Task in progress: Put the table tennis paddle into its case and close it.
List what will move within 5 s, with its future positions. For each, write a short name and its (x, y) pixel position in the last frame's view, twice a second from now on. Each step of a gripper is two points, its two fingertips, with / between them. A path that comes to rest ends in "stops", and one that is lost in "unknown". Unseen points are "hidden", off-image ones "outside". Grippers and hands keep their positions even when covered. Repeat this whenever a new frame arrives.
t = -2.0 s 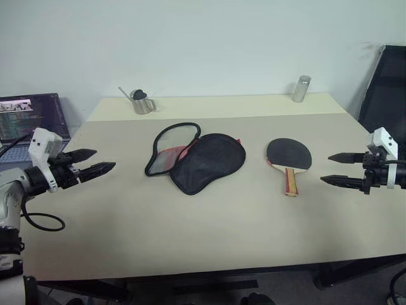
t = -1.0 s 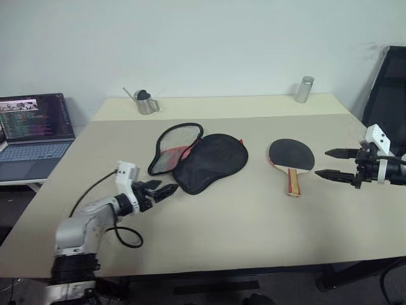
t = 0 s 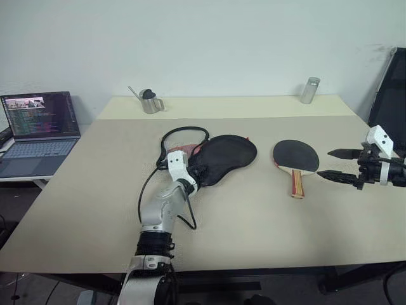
black and red paddle case: (206, 156) (210, 151) (209, 151) (209, 151) (208, 152) (208, 152) (208, 152) (209, 152) (214, 151) (221, 149) (228, 147)
left gripper: (200, 166)/(209, 168) (204, 155)/(213, 161) (204, 156)/(213, 162) (204, 159)/(215, 168) (193, 171)/(203, 177) (171, 179)/(182, 180) (169, 166)/(172, 168) (177, 166)/(179, 169) (183, 165)/(185, 168) (187, 163)/(190, 166) (192, 161)/(194, 164)
right gripper: (327, 153)/(317, 172) (336, 152)/(324, 172) (337, 153)/(326, 173) (337, 153)/(325, 173) (337, 153)/(325, 173) (335, 151)/(324, 171) (334, 152)/(322, 171) (334, 153)/(323, 173) stops

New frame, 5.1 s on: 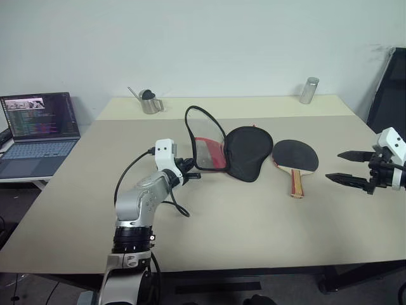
black and red paddle case: (229, 147) (227, 145) (224, 142) (221, 139) (220, 141) (224, 143) (226, 142) (224, 142) (222, 142) (218, 141) (215, 141)
left gripper: (193, 160)/(195, 163) (192, 157)/(195, 160) (190, 151)/(193, 155) (188, 146)/(191, 149) (187, 152)/(191, 156) (197, 160)/(200, 163) (202, 161)/(207, 164) (191, 152)/(204, 154) (171, 148)/(188, 153) (183, 153)/(197, 163) (183, 153)/(198, 163)
right gripper: (337, 155)/(325, 175) (336, 154)/(324, 174) (334, 153)/(322, 173) (332, 151)/(320, 172) (330, 152)/(318, 173) (327, 154)/(316, 174) (326, 154)/(315, 175) (325, 154)/(311, 174) (315, 155)/(295, 172) (308, 165)/(293, 173) (294, 174)/(277, 176)

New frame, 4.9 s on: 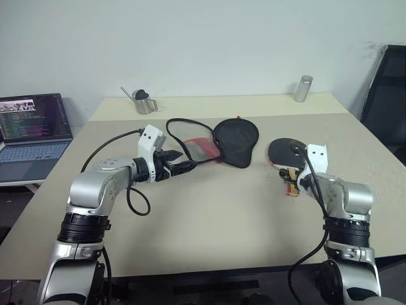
black and red paddle case: (216, 141) (212, 141) (209, 140) (206, 140) (203, 140) (199, 140) (198, 142) stops
table tennis paddle: (291, 161) (275, 147) (256, 128) (237, 110) (227, 124) (220, 135) (219, 137) (226, 131) (223, 130) (218, 134) (219, 141)
left gripper: (183, 153)/(198, 163) (181, 153)/(196, 163) (178, 153)/(193, 163) (175, 153)/(191, 163) (172, 156)/(189, 166) (168, 158)/(186, 167) (167, 158)/(186, 167) (170, 157)/(188, 165) stops
right gripper: (296, 170)/(280, 172) (280, 160)/(265, 162) (263, 143)/(250, 145) (245, 126)/(235, 128) (234, 141)/(223, 143) (228, 150)/(217, 151) (226, 151)/(216, 153) (234, 146)/(223, 148) (232, 146)/(221, 148) (228, 149)/(215, 151) (233, 147)/(213, 150)

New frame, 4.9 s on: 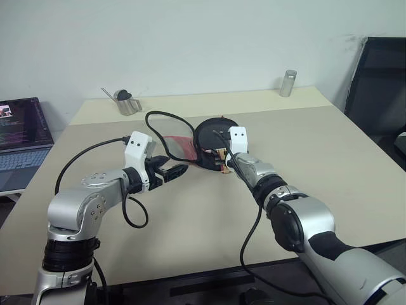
black and red paddle case: (196, 140) (196, 142) (196, 142) (197, 142) (193, 146) (190, 153) (187, 159) stops
table tennis paddle: (219, 141) (219, 141) (220, 141) (220, 141) (218, 145) (216, 150) (214, 153) (215, 154) (215, 154) (214, 154) (216, 147)
left gripper: (171, 158)/(188, 166) (171, 161)/(189, 169) (178, 159)/(190, 165) (185, 158)/(192, 161) (182, 169)/(186, 171) (179, 180)/(183, 182) (180, 188)/(183, 191) (180, 190)/(184, 193) (173, 190)/(176, 193) (171, 188)/(174, 191) (169, 188)/(172, 191)
right gripper: (230, 150)/(209, 152) (246, 137)/(228, 140) (248, 143)/(230, 145) (249, 149)/(232, 150) (252, 152)/(234, 154) (253, 155)/(234, 158) (250, 159)/(230, 163) (238, 161)/(219, 165) (234, 165)/(222, 171) (233, 170)/(226, 176) (237, 157)/(231, 163)

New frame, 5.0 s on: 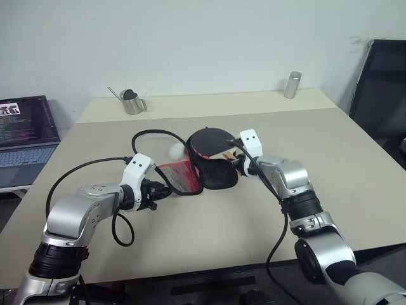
black and red paddle case: (188, 161) (190, 161) (187, 162) (184, 163) (184, 162) (183, 161) (184, 161) (186, 161) (198, 158) (211, 157) (214, 158)
table tennis paddle: (216, 147) (214, 130) (212, 135) (213, 144) (208, 142) (208, 146) (210, 151) (212, 152) stops
left gripper: (169, 188)/(172, 191) (171, 187)/(174, 190) (169, 190)/(172, 193) (167, 192)/(171, 195) (167, 191)/(171, 195) (167, 191)/(171, 194) (169, 191)/(172, 194) (170, 189)/(173, 192) (176, 169)/(181, 172) (208, 152)/(214, 155) (208, 153)/(217, 159)
right gripper: (237, 157)/(231, 163) (225, 143)/(218, 146) (223, 147)/(215, 150) (223, 154)/(214, 158) (219, 153)/(210, 157) (218, 158)/(210, 162) (220, 163)/(210, 167) (223, 165)/(210, 170) (230, 148)/(211, 151) (277, 134)/(257, 133) (293, 148)/(274, 141)

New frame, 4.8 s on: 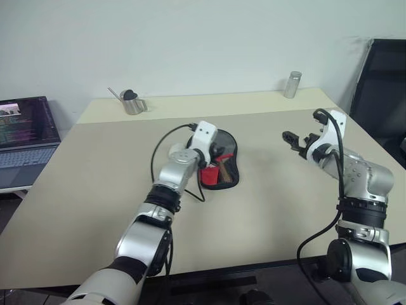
black and red paddle case: (214, 158) (215, 158) (215, 157) (213, 158) (212, 161) (218, 173) (222, 185) (223, 199) (224, 212) (225, 215) (225, 215)
table tennis paddle: (213, 154) (215, 154) (216, 153) (214, 154) (214, 157) (219, 168) (223, 179) (224, 192) (224, 204) (225, 207) (225, 208)
small white ball-like object: (177, 152) (179, 152) (179, 152) (178, 153) (178, 153) (180, 155) (182, 158) (183, 164) (185, 170) stops
left gripper: (217, 146)/(225, 149) (194, 165)/(205, 175) (177, 182)/(192, 197) (177, 182)/(191, 197) (177, 182)/(192, 197) (181, 183)/(195, 200) (185, 183)/(197, 201) (187, 183)/(199, 201) (189, 182)/(201, 201) (190, 180)/(200, 196) (190, 177)/(200, 188)
right gripper: (305, 139)/(284, 135) (274, 160)/(259, 150) (249, 178)/(239, 164) (236, 181)/(226, 168) (229, 184)/(223, 176) (237, 198)/(234, 192) (243, 211)/(241, 207) (245, 224)/(244, 220) (248, 238)/(246, 233) (245, 231)/(244, 225) (233, 217)/(234, 209)

